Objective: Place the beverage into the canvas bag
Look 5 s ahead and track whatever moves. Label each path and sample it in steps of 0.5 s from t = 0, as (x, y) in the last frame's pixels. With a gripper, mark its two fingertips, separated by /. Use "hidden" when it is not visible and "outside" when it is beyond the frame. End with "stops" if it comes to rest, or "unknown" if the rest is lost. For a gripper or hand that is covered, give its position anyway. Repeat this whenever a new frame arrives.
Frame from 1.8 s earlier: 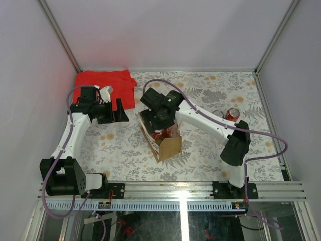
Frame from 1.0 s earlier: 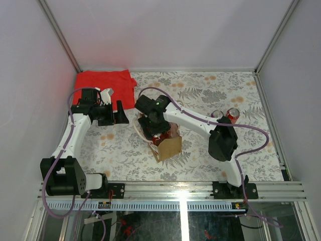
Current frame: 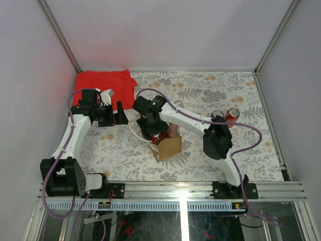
purple soda can: (216, 120) (216, 120) (216, 120) (216, 120) (216, 120) (216, 120) (216, 120) (214, 122) (213, 127) stops
robot's right gripper: (150, 140)/(162, 134) (150, 140)/(162, 134) (147, 139)/(162, 131) (143, 134)/(159, 126) (155, 107)/(173, 101) (208, 97)/(226, 98) (207, 111)/(224, 111) (209, 120)/(226, 120) (207, 117)/(223, 117) (215, 97)/(232, 98) (225, 113)/(242, 116)

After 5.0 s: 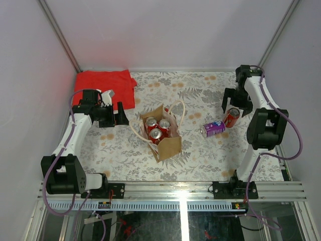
red soda can: (231, 117) (231, 117) (231, 117) (233, 105) (223, 84) (181, 93) (164, 113) (168, 125) (172, 132) (171, 131) (170, 131)
robot's right gripper: (225, 113)/(242, 116) (224, 115)/(240, 118) (225, 118)/(238, 120) (227, 107)/(240, 109) (217, 85)/(231, 86) (175, 95)/(190, 92) (159, 123)/(172, 116) (162, 131)/(174, 125) (166, 137)/(179, 131) (165, 137)/(178, 131) (163, 135)/(176, 129)

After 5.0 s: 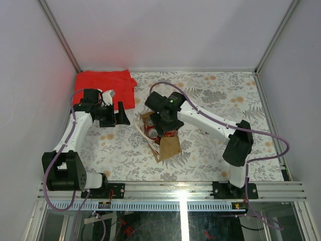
red soda can: (170, 131) (169, 131) (170, 134) (170, 137) hidden (170, 139) stops
robot's right gripper: (163, 135)/(176, 129) (163, 136)/(175, 129) (164, 140)/(176, 133) (165, 143)/(176, 137) (165, 145)/(177, 139) (162, 143)/(178, 135) (153, 125)/(171, 119) (182, 82)/(202, 82) (213, 97)/(229, 106) (215, 98)/(225, 111) (212, 111)/(222, 125)

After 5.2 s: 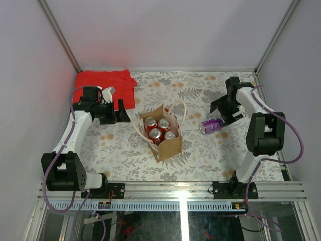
purple soda can: (211, 126) (211, 126) (211, 126) (212, 126) (216, 125) (217, 121) hidden hidden hidden hidden hidden
robot's left gripper: (116, 122)/(130, 120) (116, 122)/(130, 120) (116, 123)/(130, 121) (115, 123)/(130, 121) (115, 123)/(130, 121) (115, 123)/(130, 121) (115, 123)/(129, 121) (113, 126)/(128, 125) (112, 129)/(127, 128) (114, 127)/(129, 126) (114, 127)/(129, 126)
robot's right gripper: (212, 113)/(221, 126) (212, 116)/(221, 129) (212, 120)/(220, 132) (211, 121)/(218, 131) (218, 116)/(227, 124) (215, 114)/(226, 120) (217, 113)/(229, 117) (218, 115)/(230, 119) (213, 113)/(224, 117) (211, 112)/(223, 116) (209, 113)/(224, 119)

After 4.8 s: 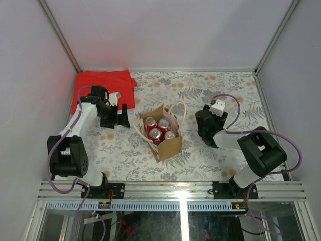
purple soda can: hidden hidden hidden (212, 116) (212, 116) (212, 116) (214, 113) (203, 104) (185, 93) (180, 94) (169, 101)
robot's right gripper: (211, 112)/(223, 117) (208, 117)/(223, 122) (207, 83)/(225, 89) (214, 103)/(230, 105) (207, 110)/(223, 112) (207, 114)/(221, 116) (208, 114)/(220, 116) (208, 89)/(221, 91) (179, 96)/(192, 94) (180, 96)/(193, 93) (166, 108)/(179, 103)

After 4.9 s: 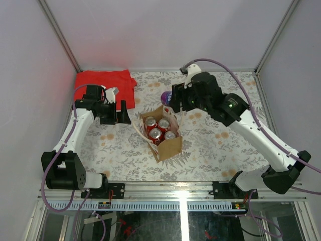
purple soda can: (170, 99) (165, 118) (163, 128) (164, 134) (163, 138) (163, 141) (162, 143) stops
robot's right gripper: (170, 103)/(183, 98) (161, 125)/(173, 119) (160, 132)/(172, 125) (158, 139)/(169, 132) (159, 144)/(170, 136) (157, 148)/(168, 140) stops

